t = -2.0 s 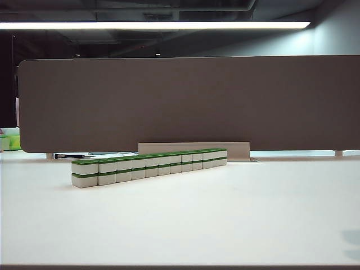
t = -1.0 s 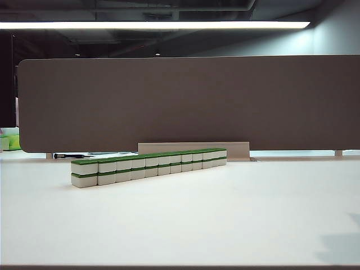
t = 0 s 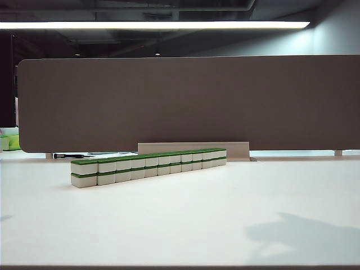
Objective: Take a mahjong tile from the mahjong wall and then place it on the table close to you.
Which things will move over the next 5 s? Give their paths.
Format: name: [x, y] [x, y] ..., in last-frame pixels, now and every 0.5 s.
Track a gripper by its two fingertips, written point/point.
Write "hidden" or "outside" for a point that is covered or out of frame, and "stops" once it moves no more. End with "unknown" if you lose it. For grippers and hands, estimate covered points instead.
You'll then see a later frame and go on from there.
left gripper: outside outside outside [31, 77]/[38, 75] [49, 91]/[56, 90] [63, 109]/[69, 108] [76, 122]/[81, 122] [81, 129]/[85, 129] [73, 135]/[81, 134] [67, 142]/[86, 143] [66, 160]/[88, 164]
right gripper: outside [354, 22]/[358, 28] [349, 13]/[353, 19] [340, 20]/[346, 26] [301, 44]/[307, 49] [285, 53]/[291, 60] [282, 55]/[288, 61] stops

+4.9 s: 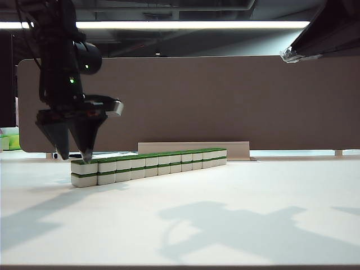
green and white mahjong tile: [84, 167] [84, 167] [84, 167] [84, 167] [82, 168] [79, 172] [119, 174] [174, 180] [212, 185] [220, 187] [221, 188]
green and white mahjong tile: [84, 180] [84, 180] [84, 180] [84, 180] [82, 181] [79, 185] [120, 188] [175, 197] [214, 203] [222, 206] [223, 207]
left gripper: [65, 158]/[87, 162] [72, 165]/[92, 170] [73, 173]/[91, 180] [75, 177]/[92, 183] [75, 178]/[89, 184] [71, 181]/[85, 188] [111, 184]/[126, 191] [168, 193]/[179, 202] [206, 201]/[219, 211] [214, 203]/[228, 214] [215, 204]/[228, 217]
right gripper: [281, 55]/[287, 61] [280, 55]/[286, 61] [280, 55]/[286, 61] [280, 55]/[286, 61] [280, 55]/[286, 61] [280, 55]/[286, 61] [281, 55]/[287, 61] [317, 62]/[323, 69] [323, 63]/[329, 70] stops

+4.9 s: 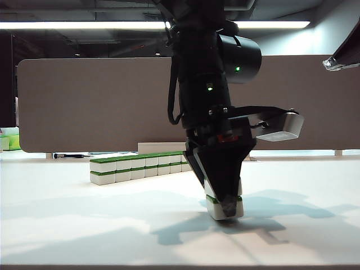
green and white mahjong tile: [223, 188] [214, 186] stops
green and white mahjong tile: [224, 208] [214, 205] stops
left gripper: [217, 204]/[230, 215] [207, 204]/[219, 223] [205, 203]/[218, 221] [166, 201]/[175, 216] [145, 182]/[158, 193] [133, 157]/[150, 165] [106, 149]/[127, 154] [100, 146]/[122, 151] [100, 152]/[120, 157] [96, 170]/[116, 176] [94, 175]/[110, 181]
right gripper: [323, 63]/[329, 70] [323, 63]/[329, 70] [323, 63]/[329, 70] [323, 63]/[329, 70] [323, 63]/[329, 70] [321, 61]/[327, 68] [307, 51]/[313, 58] [284, 42]/[291, 49] [269, 36]/[277, 44] stops

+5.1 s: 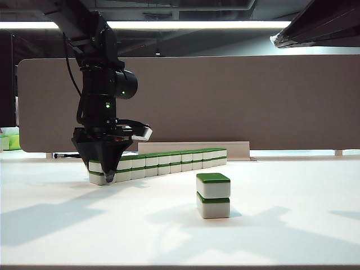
green and white mahjong tile: [102, 166] [102, 166] [96, 167] [109, 150] [120, 138] [126, 138] [136, 139] [151, 140] [174, 137] [192, 133] [231, 132]
green and white mahjong tile: [102, 178] [103, 178] [96, 179] [110, 163] [123, 151] [129, 151] [137, 153] [152, 154] [175, 152] [194, 148] [234, 149]
left gripper: [94, 175]/[110, 181] [95, 176]/[107, 181] [86, 176]/[101, 182] [102, 160]/[115, 164] [113, 150]/[128, 151] [119, 150]/[134, 150] [127, 153]/[141, 154] [143, 154]/[157, 156] [166, 152]/[180, 154] [186, 147]/[199, 150] [224, 148]/[240, 151]
right gripper: [271, 39]/[278, 47] [270, 39]/[277, 47] [271, 39]/[278, 47] [276, 45]/[283, 51] [279, 47]/[285, 53] [279, 47]/[285, 54] [280, 48]/[285, 54] [284, 50]/[290, 56] [302, 54]/[308, 60] [310, 55]/[316, 62] [334, 55]/[339, 62]

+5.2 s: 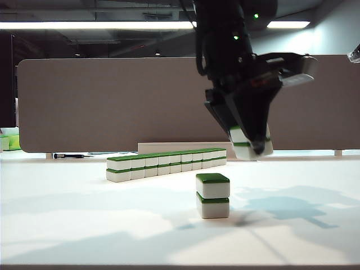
green and white mahjong tile: [250, 133] [243, 168] [244, 179] [247, 183] stops
green and white mahjong tile: [253, 151] [246, 187] [246, 198] [248, 203] stops
left gripper: [242, 150]/[259, 154] [236, 185]/[250, 192] [236, 194]/[249, 203] [239, 199]/[253, 209] [238, 201]/[252, 212] [235, 200]/[249, 216] [236, 181]/[253, 194] [209, 137]/[223, 146] [179, 93]/[190, 99] [137, 50]/[144, 52] [121, 29]/[127, 29]

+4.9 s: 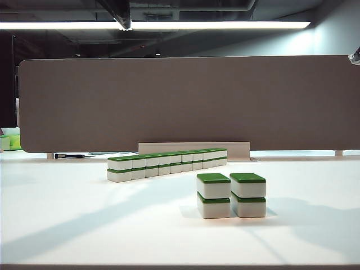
left gripper: [123, 29]/[128, 29] [116, 29]/[122, 30] [113, 30]/[119, 30] [113, 30]/[119, 30] [112, 24]/[118, 24] [110, 15]/[117, 16] [85, 36]/[93, 36] [28, 68]/[38, 67] outside outside outside

